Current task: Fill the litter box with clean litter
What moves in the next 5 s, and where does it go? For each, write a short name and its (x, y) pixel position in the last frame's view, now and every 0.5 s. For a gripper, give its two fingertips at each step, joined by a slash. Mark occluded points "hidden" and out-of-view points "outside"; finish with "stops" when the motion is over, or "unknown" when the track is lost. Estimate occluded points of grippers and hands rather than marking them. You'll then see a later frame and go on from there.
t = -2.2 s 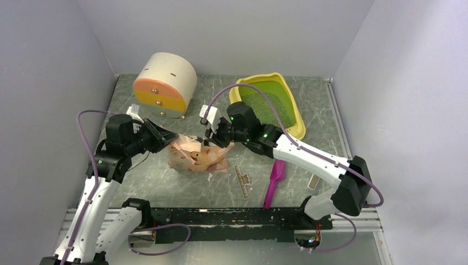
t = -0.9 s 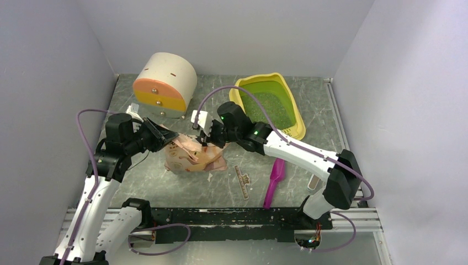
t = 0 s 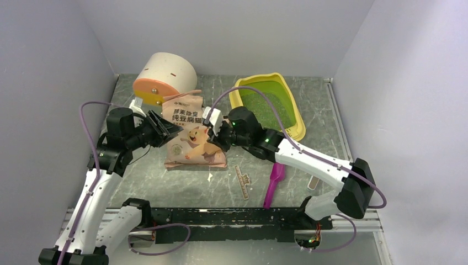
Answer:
robot's left gripper: (178, 133)/(182, 128) (170, 134)/(178, 128) (165, 137)/(175, 131) stops
robot's right gripper: (207, 140)/(207, 140) (212, 124)/(226, 112) (203, 121)/(212, 111) (207, 120)/(210, 115) (212, 124)/(212, 124) (208, 121)/(213, 114) (204, 117)/(208, 112) (205, 115)/(211, 110) (208, 111)/(213, 107) (204, 114)/(209, 111) (202, 118)/(206, 116)

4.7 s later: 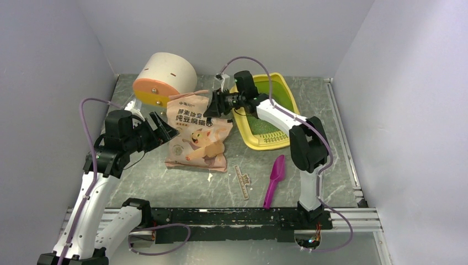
pink cat litter bag: (197, 134) (197, 135) (199, 140) (193, 151) (192, 155) (192, 158) (193, 162) stops
robot's left gripper: (164, 139)/(178, 132) (164, 139)/(178, 132) (164, 139)/(179, 131) (159, 130)/(174, 121) (153, 134)/(170, 124) (166, 140)/(180, 128) (171, 146)/(181, 138) (176, 146)/(176, 146) stops
robot's right gripper: (203, 116)/(208, 113) (201, 121)/(205, 118) (208, 128)/(209, 128) (196, 155)/(196, 155) (195, 162)/(195, 162) (193, 169)/(193, 169) (190, 175)/(190, 174) (193, 174)/(193, 174) (200, 162)/(206, 153) (207, 152)/(222, 141) (215, 162)/(223, 155)

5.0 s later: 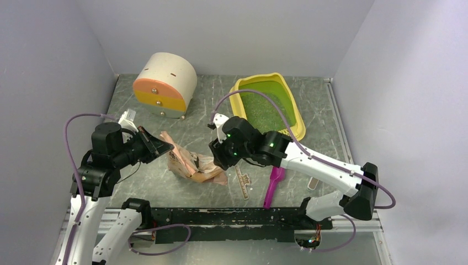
robot's left gripper: (173, 145)/(173, 145) (173, 146)/(173, 146) (173, 146)/(173, 146) (173, 145)/(173, 145) (173, 146)/(173, 146) (172, 146)/(172, 146) (170, 142)/(170, 142) (169, 140)/(170, 140) (169, 139)/(170, 139) (169, 140)/(181, 130) (170, 140)/(181, 134)
robot's right gripper: (215, 162)/(223, 154) (216, 169)/(224, 161) (209, 167)/(216, 157) (207, 166)/(214, 152) (211, 170)/(215, 160) (213, 165)/(213, 165) (221, 142)/(221, 142) (207, 155)/(217, 142) (208, 153)/(210, 149) (206, 143)/(206, 143) (205, 141)/(205, 140)

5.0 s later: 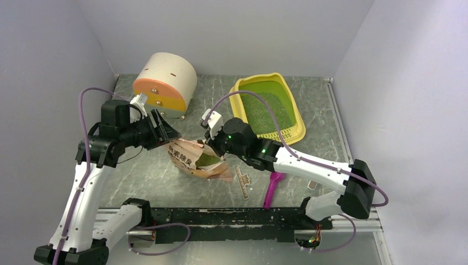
pink cat litter bag: (200, 159) (197, 156) (196, 155) (197, 154) (197, 153) (197, 153) (197, 153) (198, 152) (199, 150) (200, 134) (200, 134)
magenta plastic scoop: (275, 180) (275, 180) (275, 180) (275, 180) (274, 180) (272, 176) (271, 156) (237, 138) (233, 134) (231, 136) (218, 152)
robot's left gripper: (170, 140)/(180, 134) (172, 140)/(173, 140) (170, 141)/(170, 141) (171, 137)/(171, 137) (171, 136)/(171, 136) (171, 136)/(171, 136) (172, 136)/(172, 135) (173, 135)/(174, 133) (173, 129)/(180, 124) (168, 124)/(180, 118) (181, 123)/(191, 131)
robot's right gripper: (205, 140)/(205, 140) (202, 135)/(202, 135) (212, 132)/(227, 120) (260, 164)/(280, 166) (266, 190)/(281, 195) (266, 186)/(270, 187) (267, 163)/(271, 164) (234, 153)/(238, 150) (233, 147)/(237, 144) (236, 148)/(240, 144) (226, 166)/(227, 161)

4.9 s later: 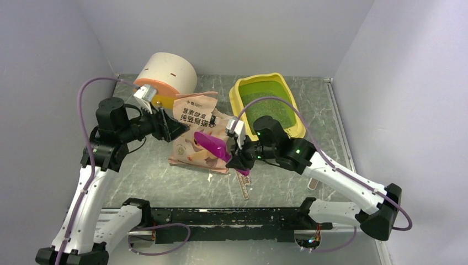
magenta plastic scoop: (219, 152) (211, 154) (209, 153) (212, 149) (213, 138) (213, 135) (212, 134) (212, 134) (211, 135) (211, 135) (228, 116)
robot's left gripper: (179, 121)/(189, 127) (189, 136)/(192, 151) (194, 138)/(194, 140) (194, 138)/(194, 139) (194, 133)/(194, 133) (194, 131)/(194, 131) (193, 131)/(194, 131) (193, 131)/(193, 131) (193, 131)/(193, 131) (193, 132)/(193, 132) (167, 112)/(184, 115)
robot's right gripper: (227, 164)/(229, 159) (220, 166)/(221, 162) (217, 166)/(218, 162) (224, 148)/(235, 134) (235, 138)/(241, 128) (233, 137)/(233, 133) (233, 136)/(232, 132) (233, 136)/(232, 133) (232, 136)/(232, 134) (232, 137)/(233, 135) (238, 117)/(241, 117)

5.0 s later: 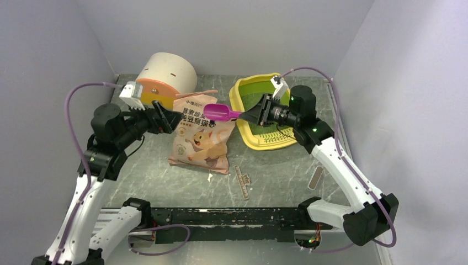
pink cat litter bag: (200, 134) (200, 134) (201, 134) (201, 135) (199, 140) (199, 147) (199, 150) (199, 152) (199, 154) (197, 154) (194, 154)
magenta plastic scoop: (230, 114) (254, 109) (260, 109) (254, 110) (246, 113) (244, 123) (235, 138) (225, 139) (218, 143) (215, 144) (211, 146)
robot's left gripper: (166, 111)/(184, 113) (185, 92)/(199, 102) (203, 87)/(208, 105) (207, 97)/(208, 109) (201, 109)/(201, 109) (195, 126)/(195, 127) (200, 131)/(200, 131) (199, 136)/(199, 136) stops
robot's right gripper: (240, 115)/(243, 115) (264, 110)/(268, 110) (266, 113)/(271, 113) (259, 110)/(264, 110) (251, 114)/(255, 113) (252, 119)/(256, 119) (237, 137)/(242, 136) (228, 138)/(233, 137) (219, 143)/(224, 142) (210, 146)/(215, 146) (204, 148)/(208, 149)

